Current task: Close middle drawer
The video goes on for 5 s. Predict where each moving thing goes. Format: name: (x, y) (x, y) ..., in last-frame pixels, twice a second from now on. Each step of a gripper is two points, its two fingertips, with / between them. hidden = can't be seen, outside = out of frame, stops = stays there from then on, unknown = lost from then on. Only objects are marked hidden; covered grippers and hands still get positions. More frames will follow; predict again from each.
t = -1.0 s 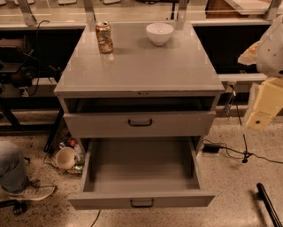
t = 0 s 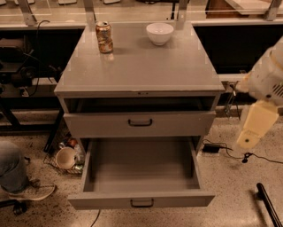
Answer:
robot gripper: (237, 151)/(236, 87) (222, 181)/(225, 129) (211, 203)/(218, 152) (206, 207)/(216, 159) (194, 217)/(207, 179) (186, 220)/(197, 195) (187, 213)/(191, 207) (187, 217)/(190, 212) (185, 221)/(188, 216) (178, 212)/(180, 208) (168, 199)/(169, 196)

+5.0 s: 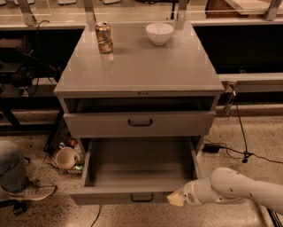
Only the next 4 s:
gray drawer with black handle: (141, 169) (141, 169) (141, 167) (141, 162) (141, 157) (141, 152) (141, 147) (141, 144) (141, 142)
robot gripper: (168, 199)/(169, 196) (167, 199)/(168, 196) (166, 195)/(168, 192) (165, 189)/(167, 185) (165, 181)/(166, 178) (163, 173)/(165, 169) (161, 164)/(163, 161) (164, 164)/(165, 161) (166, 164)/(168, 161)

